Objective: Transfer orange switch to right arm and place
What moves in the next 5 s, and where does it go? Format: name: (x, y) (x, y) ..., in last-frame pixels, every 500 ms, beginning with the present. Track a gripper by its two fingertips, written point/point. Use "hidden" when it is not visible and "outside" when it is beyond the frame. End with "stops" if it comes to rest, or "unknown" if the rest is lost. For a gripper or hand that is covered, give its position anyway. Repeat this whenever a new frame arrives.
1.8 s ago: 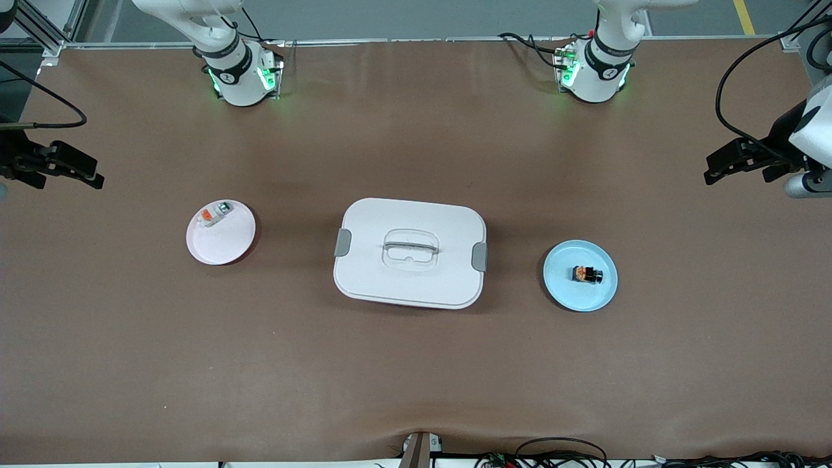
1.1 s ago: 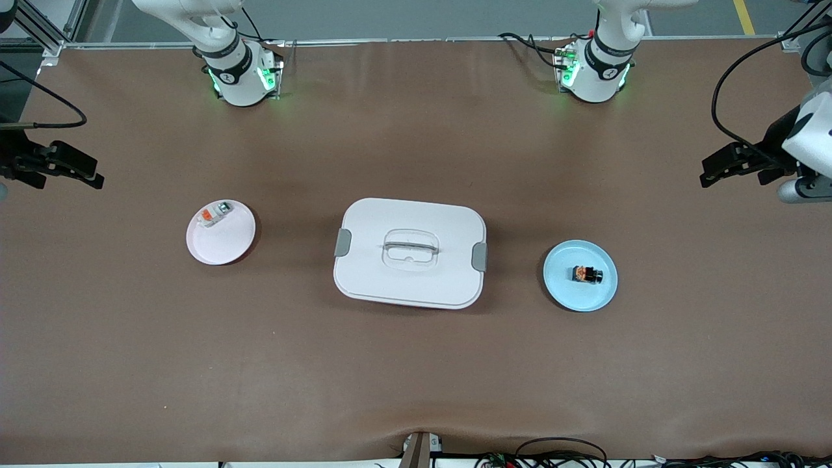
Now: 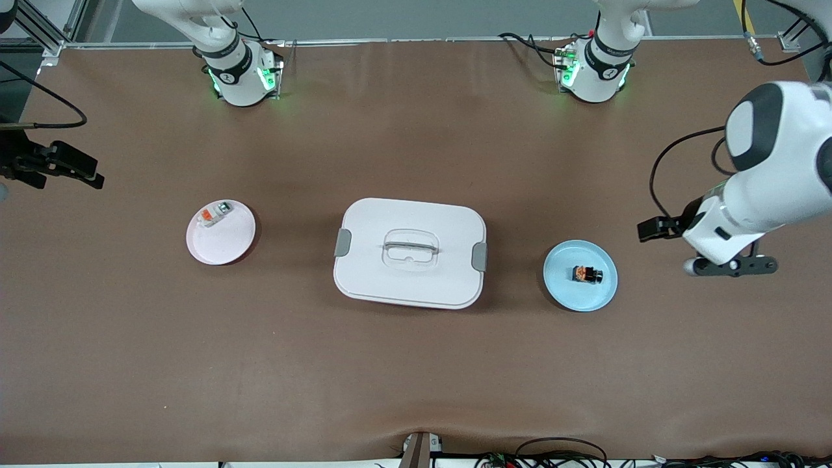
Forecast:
robot's left gripper: (642, 238)/(687, 237) (604, 260)/(645, 260) (588, 270)/(626, 271) (580, 270)/(616, 271) (577, 269)/(612, 271) (571, 272)/(606, 275) (568, 273)/(602, 277) (570, 273)/(604, 277) (573, 274)/(599, 277) (574, 276)/(600, 278) (583, 275)/(609, 273)

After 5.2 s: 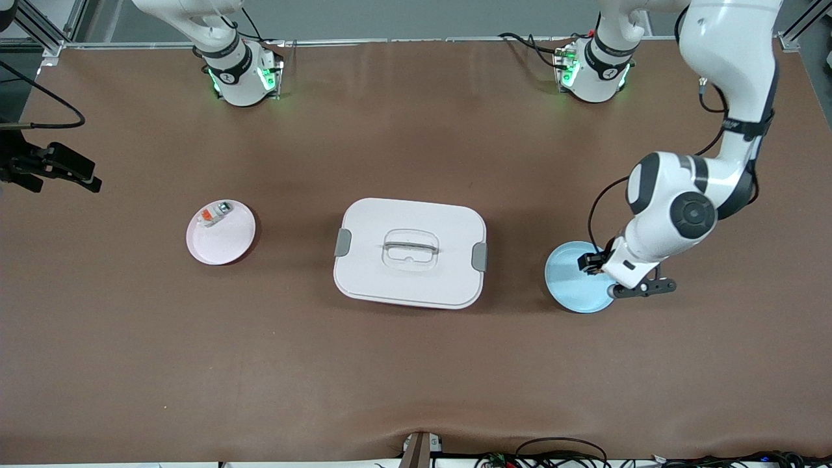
orange and black switch: (595, 266) (589, 242) (582, 218) (535, 198) (460, 182) (404, 168) (391, 163) stops
robot's left gripper: (587, 267)/(614, 264) (611, 254)/(635, 241) (600, 241)/(613, 218) (514, 207)/(522, 176) (439, 201)/(440, 167) (393, 183)/(394, 150) (386, 180)/(388, 148) stops
robot's right gripper: (42, 187)/(97, 187) (39, 189)/(92, 190) (33, 184)/(88, 186) (66, 185)/(108, 184) (145, 171)/(161, 162) (253, 160)/(271, 145) (313, 149)/(336, 132) (335, 153)/(364, 139) (349, 155)/(380, 144) (362, 161)/(395, 153) (368, 157)/(400, 151)

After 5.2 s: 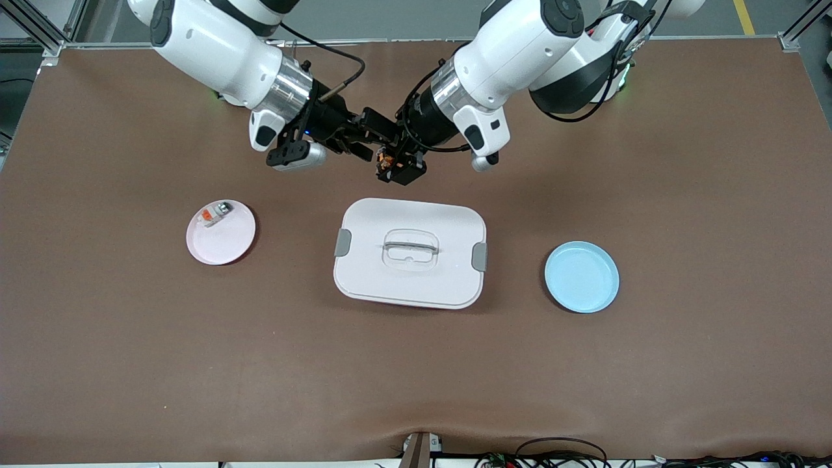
orange and black switch: (386, 162) (385, 163) (381, 167) (377, 172) (331, 185) (269, 202) (219, 222) (211, 229) (217, 230) (219, 234) (225, 234)
robot's left gripper: (382, 178)/(384, 146) (381, 178)/(384, 146) (381, 180)/(384, 147) (384, 186)/(387, 143) (395, 191)/(398, 150) (439, 197)/(447, 160) (492, 207)/(513, 180) (576, 231)/(606, 212) (648, 235)/(688, 229) (695, 233)/(739, 226) (707, 218)/(753, 211)
robot's right gripper: (373, 157)/(404, 151) (389, 160)/(404, 157) (390, 162)/(405, 158) (385, 167)/(398, 165) (334, 181)/(347, 173) (264, 205)/(274, 192) (203, 230)/(209, 215) (204, 233)/(209, 221) (209, 236)/(214, 224) (210, 241)/(215, 229) (217, 240)/(221, 229)

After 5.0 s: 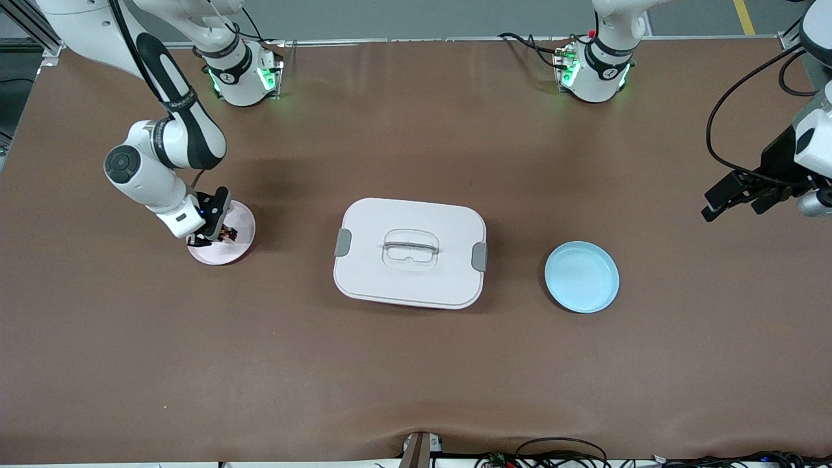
robot's left gripper: (707, 218)/(753, 211) (714, 215)/(763, 211) (717, 213)/(767, 209) (728, 205)/(779, 202) (716, 204)/(770, 202) (710, 198)/(764, 198) (713, 193)/(767, 191) (708, 190)/(761, 189) stops
robot's right gripper: (217, 240)/(221, 229) (220, 239)/(224, 228) (215, 248)/(223, 224) (211, 246)/(221, 214) (186, 229)/(204, 198) (147, 204)/(181, 186) (122, 187)/(164, 180) (103, 189)/(150, 187) (91, 195)/(139, 193) (66, 190)/(118, 188) (35, 155)/(90, 156)

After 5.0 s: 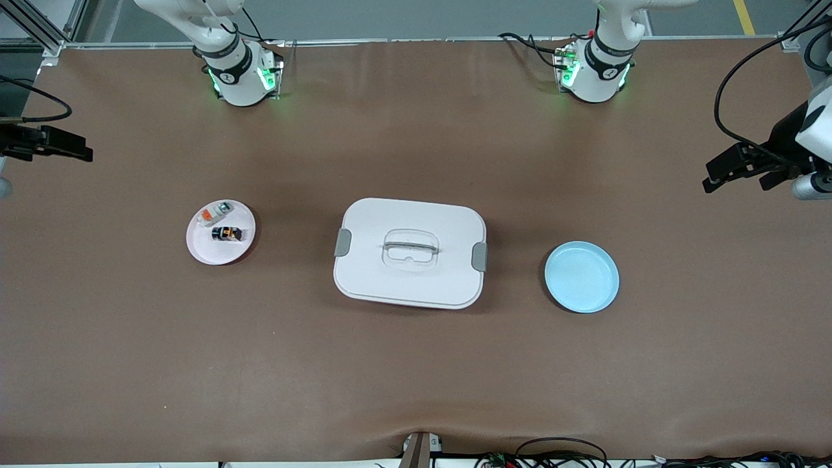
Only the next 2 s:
robot's right gripper: (34, 155)/(90, 156) (32, 161)/(83, 162) (52, 155)/(103, 154) (71, 157)/(123, 154) (70, 159)/(121, 157)

